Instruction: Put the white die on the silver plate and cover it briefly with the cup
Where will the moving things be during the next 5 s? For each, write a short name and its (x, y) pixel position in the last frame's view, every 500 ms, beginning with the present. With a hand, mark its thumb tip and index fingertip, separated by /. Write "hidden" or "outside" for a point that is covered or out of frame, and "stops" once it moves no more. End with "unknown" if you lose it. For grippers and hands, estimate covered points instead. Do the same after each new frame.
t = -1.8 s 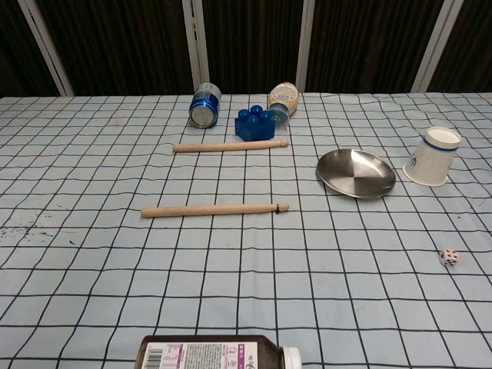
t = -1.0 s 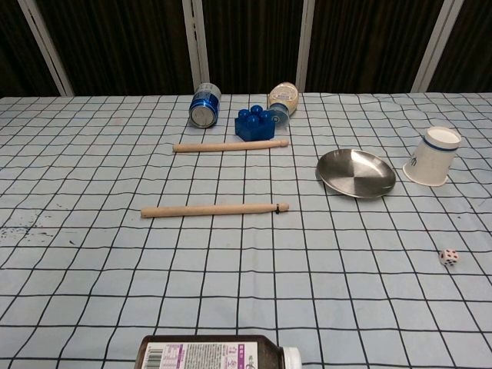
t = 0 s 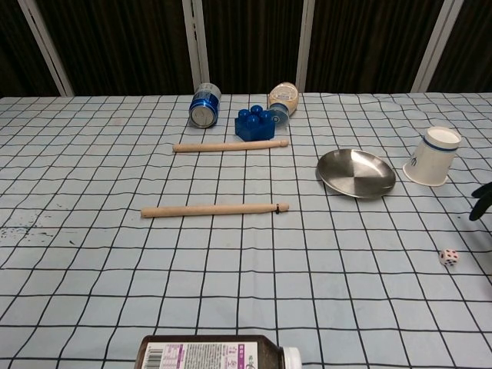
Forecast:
white die: (449, 257) (449, 257) (449, 257) (449, 257) (449, 257) (451, 259) (452, 253) (426, 216) (376, 187) (351, 172) (353, 162)
five-fingered robot hand: (490, 266)/(472, 219) (467, 269)/(451, 228) (455, 258)/(444, 234) (453, 262)/(441, 238) (450, 266)/(440, 243) (451, 267)/(448, 249) (451, 259)/(450, 243) (424, 223)/(423, 207) (375, 193)/(373, 178) (349, 177)/(348, 164) (351, 167)/(350, 155)

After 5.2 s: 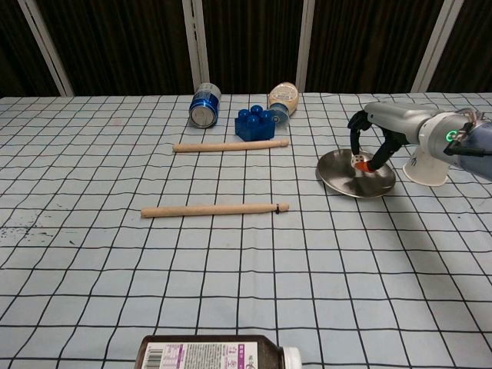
white die: (357, 161) (354, 175) (357, 177) (357, 177) (357, 177) (357, 177) (357, 177) (357, 177) (357, 177) hidden hidden
white paper cup: (432, 157) (432, 157) (432, 157) (432, 157) (432, 157) (433, 157) (433, 158) (417, 157) (378, 152) (359, 163) (353, 157)
five-fingered robot hand: (356, 165)/(355, 154) (358, 178)/(344, 141) (382, 168)/(361, 108) (446, 159)/(424, 106) (446, 163)/(424, 115) (439, 160)/(423, 125) (438, 153)/(427, 131) (421, 151)/(411, 130) (382, 147)/(371, 126) (362, 158)/(351, 137) (354, 152)/(344, 133)

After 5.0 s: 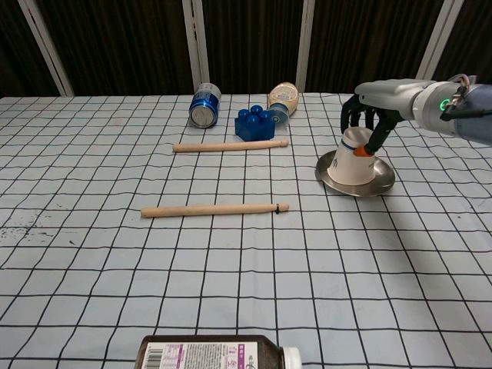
white die: hidden (359, 171) hidden hidden hidden hidden (349, 177) (355, 178) hidden (370, 181) (370, 181)
white paper cup: (353, 157) (376, 145) (368, 162) (352, 164) (358, 161) (357, 167) (359, 159) (378, 154) (398, 143) (442, 127) (461, 160)
silver plate: (355, 173) (356, 172) (359, 174) (355, 179) (357, 180) (357, 182) (352, 184) stops
five-fingered robot hand: (354, 152)/(344, 133) (377, 141)/(367, 121) (370, 158)/(358, 138) (355, 160)/(343, 139) (361, 157)/(349, 137) (355, 168)/(343, 149) (355, 161)/(345, 144) (373, 155)/(363, 138) (394, 145)/(383, 127) (437, 127)/(427, 110) (457, 161)/(443, 137)

